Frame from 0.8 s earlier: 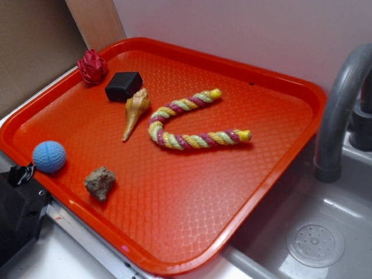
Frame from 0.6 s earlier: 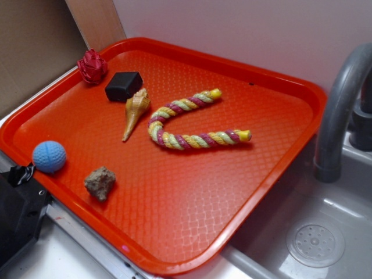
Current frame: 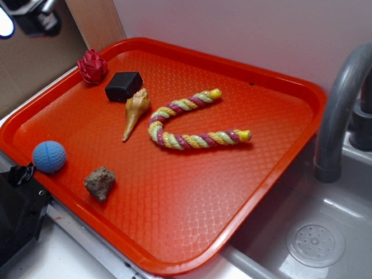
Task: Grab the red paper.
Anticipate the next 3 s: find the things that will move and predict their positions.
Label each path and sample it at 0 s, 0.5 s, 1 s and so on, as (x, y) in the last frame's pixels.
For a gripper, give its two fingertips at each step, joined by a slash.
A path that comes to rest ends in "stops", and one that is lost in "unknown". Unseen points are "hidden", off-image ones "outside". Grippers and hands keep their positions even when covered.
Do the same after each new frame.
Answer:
crumpled red paper: (92, 67) (92, 67) (92, 67) (91, 67) (80, 51) (67, 31) (55, 10)
robot's right gripper: (7, 24)/(44, 21) (41, 29)/(82, 18) (60, 45)/(99, 39) (76, 52)/(112, 52) (78, 60)/(109, 62) (77, 47)/(99, 49) outside

